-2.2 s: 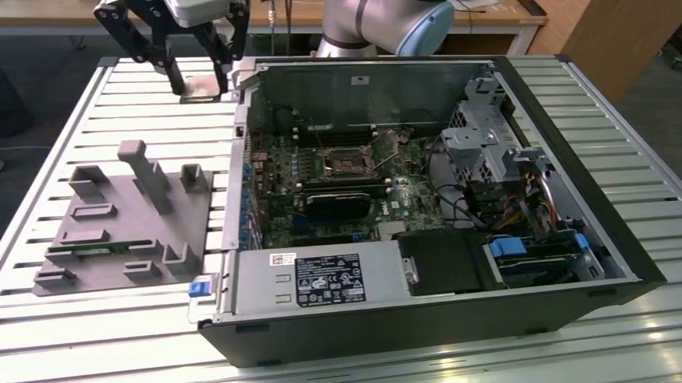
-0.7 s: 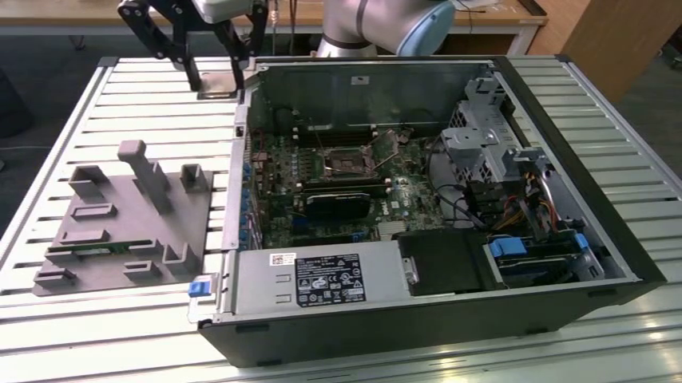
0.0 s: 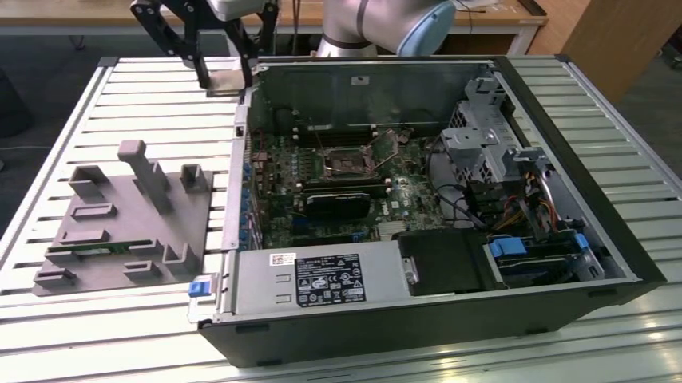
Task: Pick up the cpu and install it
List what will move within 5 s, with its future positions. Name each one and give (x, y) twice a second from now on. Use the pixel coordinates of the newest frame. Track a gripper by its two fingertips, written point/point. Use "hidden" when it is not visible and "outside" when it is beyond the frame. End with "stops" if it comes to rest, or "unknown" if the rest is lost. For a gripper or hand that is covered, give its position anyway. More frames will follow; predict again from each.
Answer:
silver square CPU: (226, 83) (231, 82) (235, 81) (240, 79) (244, 77) (249, 75) (254, 73) (261, 72) (269, 71) (276, 70) (283, 70)
gripper: (248, 111)/(212, 113) (252, 110)/(216, 112) (256, 108)/(221, 110) (259, 107)/(224, 109) (264, 104)/(229, 107) (268, 101)/(233, 104) (273, 99)/(238, 101) (277, 95)/(243, 98) (284, 92)/(250, 94) (296, 91)/(263, 93) (299, 94)/(266, 96)

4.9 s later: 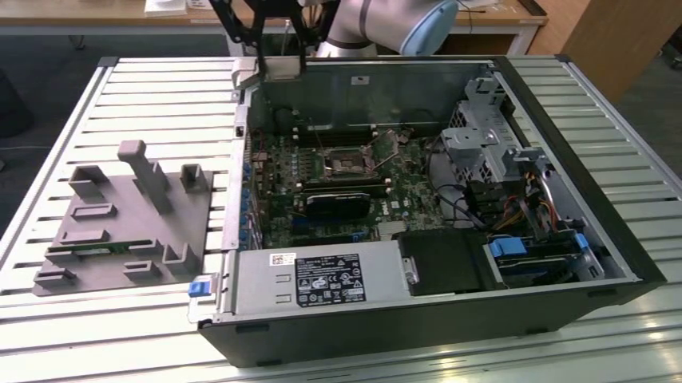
silver square CPU: (282, 69) (286, 72) (291, 74) (304, 74) (318, 73) (331, 73) (342, 73) (351, 73) (359, 73) stops
gripper: (299, 93)/(266, 95) (301, 98)/(267, 100) (308, 98)/(275, 100) (322, 97)/(289, 99) (334, 97)/(302, 98) (347, 96)/(315, 98) (357, 95)/(325, 97) (367, 94)/(334, 96) (373, 94)/(341, 96) stops

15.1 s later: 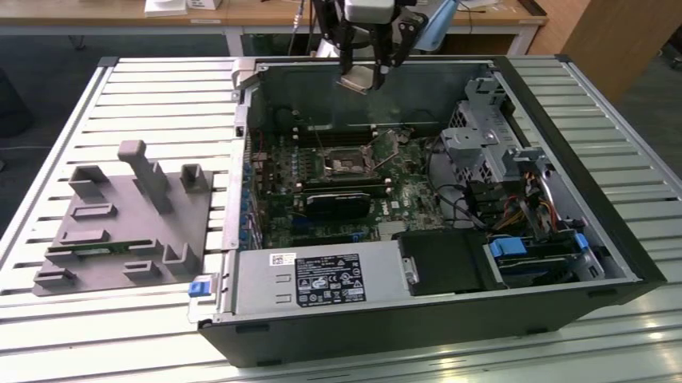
gripper: (374, 106)/(346, 94) (373, 106)/(346, 94) (373, 107)/(346, 94) (372, 108)/(346, 94) (371, 108)/(346, 94) (370, 109)/(345, 94) (369, 110)/(345, 95) (367, 111)/(345, 96) (366, 113)/(345, 97) stops

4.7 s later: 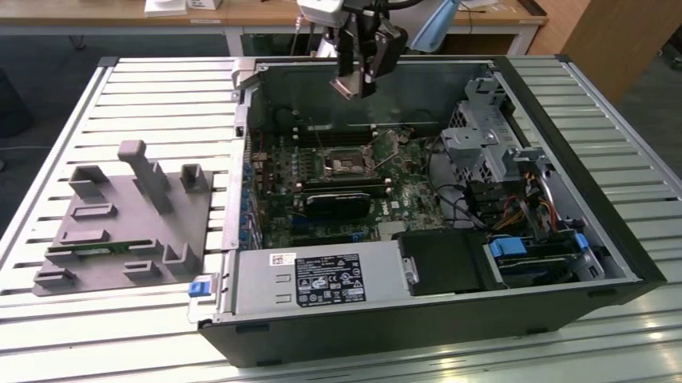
silver square CPU: (352, 84) (352, 85) (352, 86) (351, 87) (351, 88) (351, 89) (352, 91) (352, 93) stops
gripper: (363, 115)/(345, 97) (362, 116)/(345, 98) (361, 117)/(345, 98) (361, 118)/(346, 99) (359, 119)/(345, 99) (358, 120)/(346, 100) (357, 123)/(347, 103) (356, 124)/(347, 104) stops

